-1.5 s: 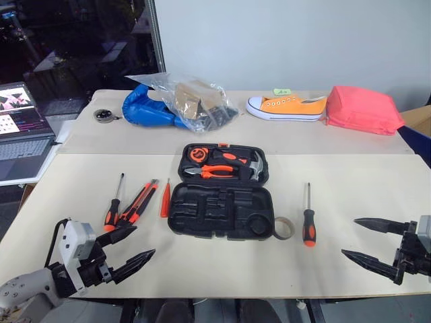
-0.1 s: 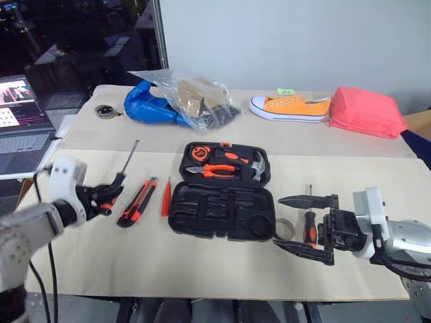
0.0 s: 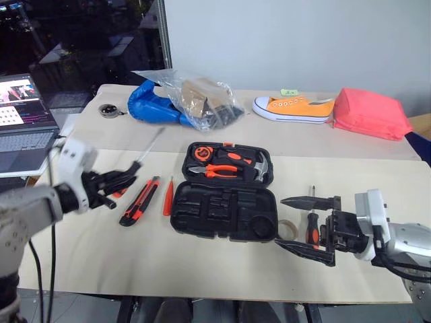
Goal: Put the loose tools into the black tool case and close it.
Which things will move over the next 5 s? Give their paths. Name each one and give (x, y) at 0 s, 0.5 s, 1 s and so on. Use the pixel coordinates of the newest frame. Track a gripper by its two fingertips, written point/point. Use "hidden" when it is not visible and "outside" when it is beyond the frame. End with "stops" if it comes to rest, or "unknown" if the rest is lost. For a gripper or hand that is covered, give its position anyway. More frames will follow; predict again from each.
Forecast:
black tool case: (226, 192) (226, 192) (226, 192) (226, 191) (227, 190) (225, 190) (223, 190) (219, 190) (214, 189) (228, 191) (218, 189)
black and orange screwdriver: (135, 167) (168, 178) (201, 188) (208, 188) (210, 186) (209, 187) (209, 188) (205, 187) (201, 187) (213, 188) (205, 187)
black and orange screwdriver: (312, 220) (313, 220) (313, 220) (314, 220) (315, 221) (313, 220) (312, 219) (301, 214) (288, 207) (310, 217) (298, 211)
red voltage tester pen: (169, 198) (169, 198) (169, 198) (170, 198) (171, 197) (169, 197) (168, 198) (164, 199) (160, 200) (171, 198) (163, 199)
orange and black utility knife: (139, 202) (140, 202) (140, 202) (141, 202) (143, 201) (141, 202) (139, 202) (135, 203) (131, 205) (143, 201) (135, 203)
black tape roll: (287, 231) (287, 231) (287, 231) (287, 231) (288, 231) (286, 230) (285, 230) (280, 230) (273, 229) (288, 237) (278, 230)
left gripper: (133, 173)/(137, 177) (164, 180)/(165, 184) (194, 186)/(193, 192) (205, 185)/(204, 189) (213, 180)/(213, 184) (211, 188)/(213, 205) (209, 196)/(213, 226) (201, 196)/(206, 232) (187, 193)/(194, 228) (162, 203)/(173, 238) (195, 194)/(201, 237)
right gripper: (280, 201)/(274, 240) (301, 204)/(289, 240) (322, 206)/(305, 240) (324, 203)/(307, 237) (321, 200)/(304, 233) (328, 203)/(306, 223) (336, 205)/(308, 213) (302, 200)/(287, 203) (268, 184)/(268, 186) (284, 172)/(277, 181) (315, 206)/(294, 209)

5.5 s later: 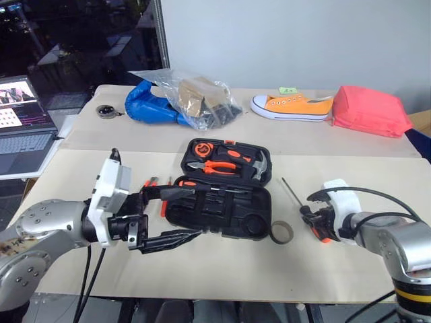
black and orange screwdriver: (308, 213) (267, 205) (227, 197) (228, 198) (228, 198) (228, 198) (227, 199) (226, 199) (225, 200) (228, 201) (230, 201)
left gripper: (196, 191)/(203, 231) (166, 202)/(176, 240) (136, 213)/(150, 248) (140, 211)/(154, 248) (143, 209)/(156, 241) (143, 207)/(156, 240) (143, 206)/(156, 238) (143, 205)/(156, 237) (133, 201)/(151, 225) (118, 193)/(141, 204) (129, 190)/(149, 197)
right gripper: (312, 213)/(302, 218) (275, 203)/(269, 210) (238, 193)/(236, 201) (238, 196)/(234, 204) (220, 186)/(221, 190) (225, 193)/(224, 199) (221, 180)/(221, 185) (222, 192)/(221, 196) (226, 192)/(223, 200) (241, 191)/(236, 214) (250, 194)/(245, 231)

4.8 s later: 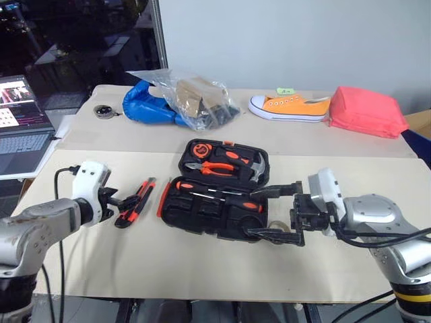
black tool case: (218, 190) (219, 190) (223, 191) (228, 191) stops
black and orange screwdriver: (205, 189) (205, 189) (210, 189) (214, 190) stops
black and orange screwdriver: (230, 201) (230, 201) (235, 201) (239, 202) stops
red voltage tester pen: (164, 199) (164, 199) (165, 197) (166, 196) (166, 194) (198, 192) (207, 201) stops
black tape roll: (279, 233) (279, 233) (283, 233) (286, 233) (289, 233) (292, 235) (289, 233) stops
left gripper: (119, 190)/(140, 198) (145, 188)/(162, 196) (152, 190)/(165, 197) (159, 192)/(169, 197) (164, 194)/(171, 197) (193, 188)/(195, 198) (203, 196)/(200, 205) (201, 194)/(200, 204) (206, 195)/(204, 205) (205, 182)/(203, 193) (208, 191)/(207, 196)
right gripper: (249, 194)/(245, 231) (251, 193)/(245, 230) (253, 192)/(247, 229) (255, 191)/(248, 228) (257, 190)/(250, 227) (272, 199)/(262, 233) (299, 201)/(291, 237) (297, 201)/(289, 237) (296, 202)/(288, 238) (295, 200)/(286, 238) (293, 198)/(284, 234)

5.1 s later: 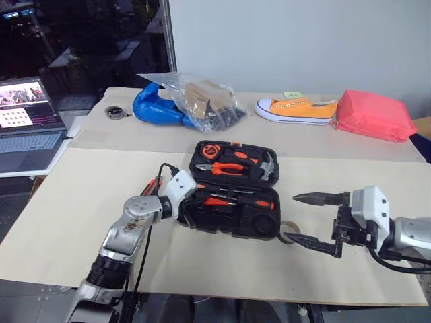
orange and black utility knife: (143, 201) (139, 205) (140, 203) (140, 203) (173, 208) (209, 214) (213, 218) (214, 221) stops
left gripper: (209, 194)/(208, 198) (201, 198)/(199, 202) (144, 185)/(159, 193) (131, 192)/(148, 200) (170, 203)/(178, 216) (203, 207)/(204, 224) (206, 210)/(206, 226) (209, 210)/(205, 223) (208, 209)/(204, 215) (210, 209)/(208, 213) (205, 203)/(206, 220)
right gripper: (292, 198)/(283, 233) (290, 198)/(281, 233) (280, 194)/(271, 231) (273, 194)/(265, 231) (285, 200)/(277, 235) (302, 203)/(294, 238) (306, 202)/(297, 238) (304, 201)/(295, 236) (305, 201)/(295, 235) (307, 204)/(298, 238) (301, 216)/(294, 246)

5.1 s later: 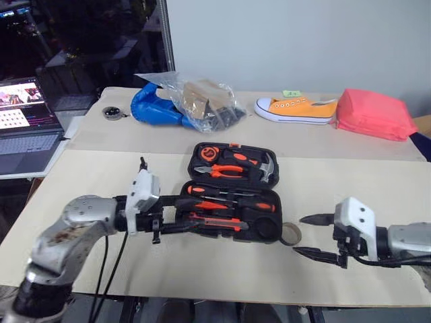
black tool case: (230, 192) (230, 192) (232, 192) (228, 192) (229, 193) (228, 195) (230, 195) (231, 195) (226, 187) (222, 179) (220, 202)
black and orange screwdriver: (217, 192) (217, 191) (218, 191) (214, 191) (215, 192) (215, 194) (216, 193) (217, 193) (212, 188) (207, 184) hidden
black and orange screwdriver: (242, 203) (242, 203) (243, 203) (239, 201) (240, 203) (239, 206) (241, 205) (242, 206) (236, 202) (230, 197) hidden
red voltage tester pen: (206, 204) (206, 203) (207, 203) (203, 203) (204, 204) (204, 206) (205, 205) (205, 205) (201, 200) (196, 195) hidden
orange and black utility knife: (215, 223) (215, 222) (216, 222) (213, 221) (213, 223) (212, 225) (213, 225) (214, 225) (208, 219) (203, 214) hidden
black tape roll: (290, 234) (297, 233) (295, 233) (277, 218) (264, 224) (262, 231) (263, 231) (265, 233) (258, 228) (251, 223) hidden
left gripper: (203, 201)/(205, 222) (208, 213)/(212, 251) (204, 216)/(207, 254) (201, 217)/(207, 257) (192, 216)/(200, 255) (183, 203)/(195, 236) (178, 152)/(197, 159) (197, 155)/(201, 158) (190, 148)/(193, 151) (184, 141)/(186, 145) (157, 173)/(161, 185)
right gripper: (299, 220)/(292, 248) (294, 235)/(288, 258) (290, 235)/(286, 240) (272, 222)/(267, 229) (260, 220)/(257, 233) (255, 211)/(251, 236) (288, 168)/(274, 177) (271, 170)/(267, 173) (274, 163)/(271, 167) (277, 156)/(275, 160) (287, 203)/(285, 211)

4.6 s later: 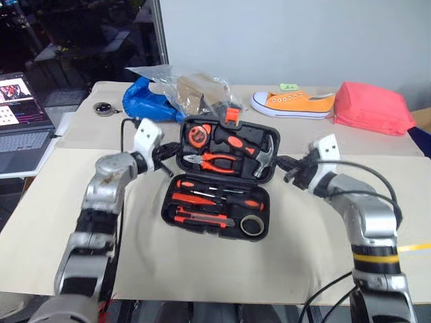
black tool case: (221, 179) (220, 207) (217, 227) (208, 211) (195, 193) (195, 194) (196, 194) (195, 194) (195, 194) (194, 192) (192, 190)
left gripper: (180, 144)/(182, 148) (151, 180)/(156, 194) (135, 212)/(141, 236) (167, 227)/(170, 260) (156, 209)/(192, 236) (174, 222)/(190, 244) (177, 225)/(189, 249) (175, 227)/(186, 252) (177, 230)/(186, 254) (180, 232)/(186, 256) (178, 227)/(185, 250)
right gripper: (277, 157)/(275, 161) (289, 214)/(287, 224) (292, 255)/(290, 267) (257, 230)/(257, 233) (242, 188)/(240, 192) (239, 208)/(228, 224) (228, 212)/(215, 225) (226, 210)/(212, 223) (225, 208)/(213, 221) (226, 207)/(213, 216) (231, 207)/(221, 217)

